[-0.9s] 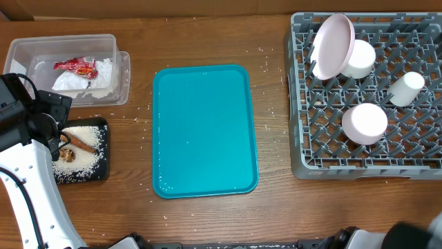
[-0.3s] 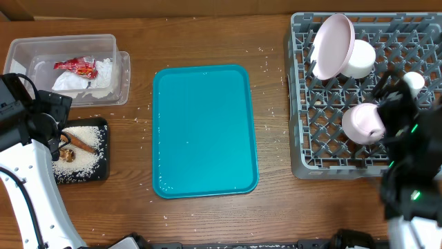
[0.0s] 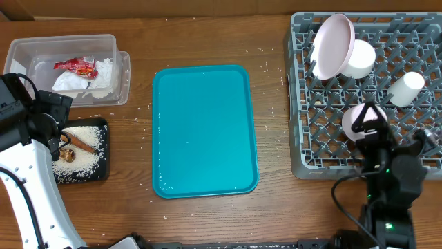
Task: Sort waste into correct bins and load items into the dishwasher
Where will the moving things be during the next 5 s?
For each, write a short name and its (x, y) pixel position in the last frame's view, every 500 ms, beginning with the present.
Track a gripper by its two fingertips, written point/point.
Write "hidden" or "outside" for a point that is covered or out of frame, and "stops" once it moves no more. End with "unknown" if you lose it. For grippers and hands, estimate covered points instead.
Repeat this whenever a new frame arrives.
robot's left gripper: (53, 144)/(61, 106) (53, 144)/(61, 106) (53, 144)/(61, 106) (53, 144)/(61, 106) (53, 144)/(61, 106) (53, 144)/(61, 106) (53, 144)/(61, 106) (53, 144)/(61, 106) (72, 129)/(96, 96) (94, 146)/(124, 123) (106, 149)/(134, 133)
robot's right gripper: (368, 103)/(382, 125) (350, 123)/(370, 139) (342, 127)/(368, 138) (337, 133)/(368, 139) (331, 136)/(363, 141) (326, 137)/(361, 140) stops

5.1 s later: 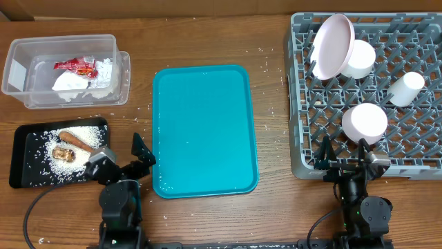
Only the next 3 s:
robot's left gripper: (106, 150)/(135, 135) (105, 157)/(137, 144) (100, 155)/(133, 142) stops

